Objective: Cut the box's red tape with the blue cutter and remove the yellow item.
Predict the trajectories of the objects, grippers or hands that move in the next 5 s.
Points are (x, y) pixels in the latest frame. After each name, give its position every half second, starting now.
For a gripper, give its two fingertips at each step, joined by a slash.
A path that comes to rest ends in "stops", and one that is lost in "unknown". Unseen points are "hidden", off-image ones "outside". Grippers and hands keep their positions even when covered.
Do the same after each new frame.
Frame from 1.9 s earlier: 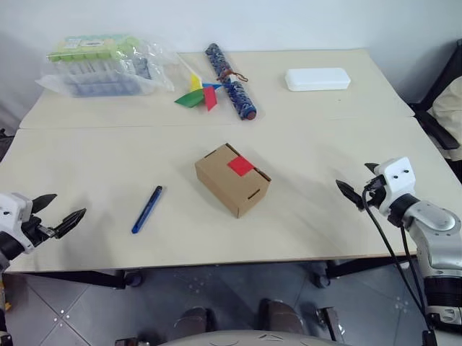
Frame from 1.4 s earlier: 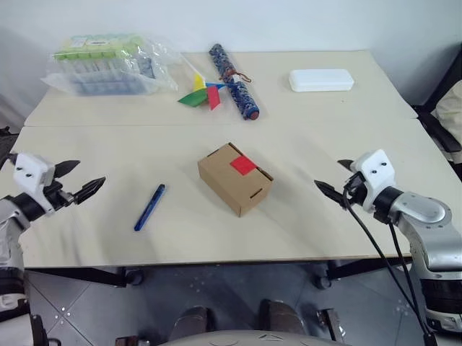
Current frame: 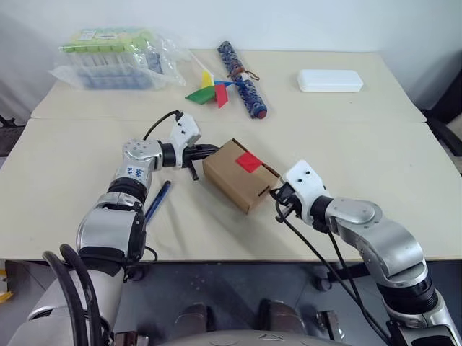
cardboard box with red tape: (241, 175) (250, 180) (257, 183) (261, 186) stops
left gripper: (217, 148)/(220, 150) (220, 158)/(223, 161) (228, 159)/(231, 161) (232, 160)/(235, 163) (231, 155)/(234, 158) (202, 147)/(210, 153) (142, 138)/(164, 151) (125, 163)/(153, 176) (138, 211)/(167, 220) (140, 208)/(164, 215) (145, 210)/(154, 214)
right gripper: (274, 189)/(270, 192) (287, 187)/(284, 190) (293, 192)/(289, 194) (295, 200)/(291, 203) (307, 201)/(303, 204) (317, 182)/(310, 192) (314, 145)/(301, 170) (299, 134)/(287, 166) (274, 141)/(269, 172) (276, 141)/(271, 173) (280, 141)/(274, 172)

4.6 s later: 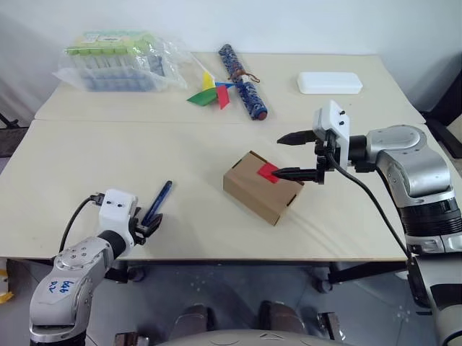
blue cutter: (157, 203) (153, 203) (154, 206) (193, 213) (207, 225) (211, 228) (212, 228) stops
left gripper: (141, 208)/(162, 214) (147, 211)/(152, 213) (145, 213)/(150, 217) (187, 213)/(189, 219) (197, 222)/(198, 228) (199, 225)/(201, 230) (200, 225)/(201, 231) (200, 223)/(201, 239) (199, 220)/(201, 251) (200, 230)/(202, 267) (193, 223)/(199, 258)
right gripper: (276, 141)/(271, 173) (281, 141)/(274, 172) (281, 139)/(274, 171) (265, 166)/(258, 207) (243, 196)/(238, 222) (248, 208)/(244, 230) (250, 210)/(247, 231) (251, 208)/(248, 228) (253, 205)/(249, 225) (253, 202)/(250, 222) (253, 200)/(250, 219)

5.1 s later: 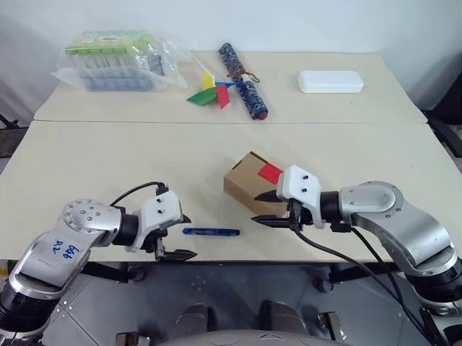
left gripper: (191, 221)/(198, 254) (187, 215)/(191, 245) (200, 213)/(201, 244) (203, 222)/(201, 245) (203, 230)/(202, 243) (203, 234)/(203, 241) stops
right gripper: (253, 199)/(250, 218) (253, 198)/(249, 218) (250, 203)/(246, 223) (250, 205)/(246, 225) (250, 205)/(246, 225) (248, 214)/(245, 230) (240, 232)/(239, 239) (238, 230)/(236, 241) (236, 227)/(234, 244) (226, 227)/(223, 244) (216, 228)/(214, 243)

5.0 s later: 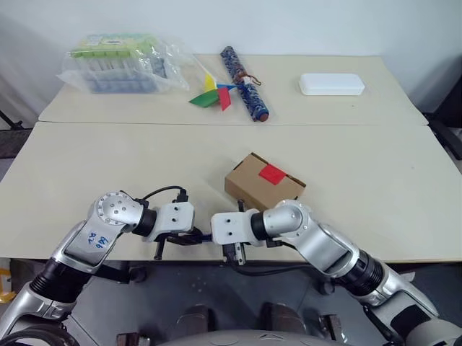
blue cutter: (214, 238) (215, 236) (205, 174) (212, 137) (223, 137) (224, 137) (224, 136) (230, 128) (283, 122) (299, 127) (296, 137)
left gripper: (203, 234)/(203, 241) (205, 233)/(205, 240) (193, 176)/(196, 183) (197, 139)/(200, 148) (211, 136)/(214, 146) (212, 136)/(214, 146) (211, 137)/(214, 146) (188, 123)/(202, 161) (197, 137)/(209, 165) (237, 157)/(239, 161) (243, 175)/(244, 178)
right gripper: (216, 228)/(214, 243) (212, 216)/(206, 226) (245, 130)/(236, 148) (261, 106)/(241, 121) (236, 122)/(222, 127) (228, 132)/(224, 136) (232, 131)/(230, 136) (240, 123)/(238, 127) (292, 118)/(290, 123) (308, 125)/(305, 129) (302, 135)/(300, 139)

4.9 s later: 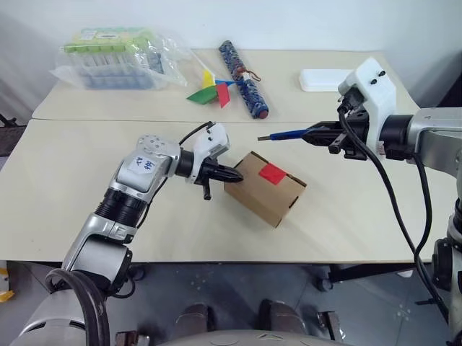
blue cutter: (297, 135) (292, 145) (293, 155) (295, 145) (292, 152) (297, 153) (297, 154) (298, 152) (302, 142) (305, 135) (301, 140)
right gripper: (303, 133)/(301, 137) (299, 143)/(296, 147) (300, 153)/(297, 157) (302, 143)/(299, 147) (299, 150)/(296, 154) (305, 151)/(302, 154) (303, 151)/(300, 156) (306, 149)/(303, 154) (310, 140)/(307, 144) (312, 133)/(309, 137) (308, 138)/(306, 142)

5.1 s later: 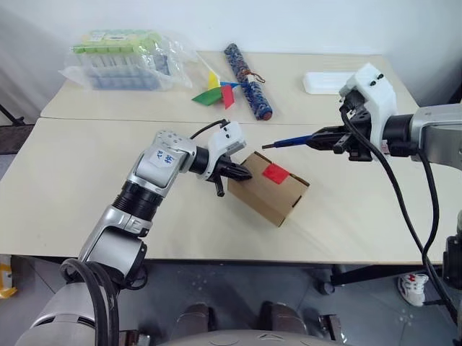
blue cutter: (300, 141) (296, 146) (297, 151) (304, 155) (302, 157) (301, 157) (308, 163) (314, 169) (332, 178) (381, 141) (381, 168)
left gripper: (250, 174)/(252, 177) (251, 174)/(253, 177) (251, 174)/(253, 177) (251, 174)/(253, 177) (251, 174)/(253, 177) (252, 175)/(253, 179) (254, 176)/(255, 179) (255, 176)/(257, 180) (256, 177)/(257, 180) (258, 175)/(260, 179) (260, 176)/(261, 180)
right gripper: (308, 139)/(305, 143) (304, 144)/(302, 149) (305, 149)/(303, 154) (313, 153)/(310, 156) (311, 154)/(308, 159) (309, 154)/(307, 159) (316, 160)/(314, 165) (323, 167)/(321, 171) (342, 175)/(340, 179) (397, 139)/(395, 143) (388, 169)/(384, 173)

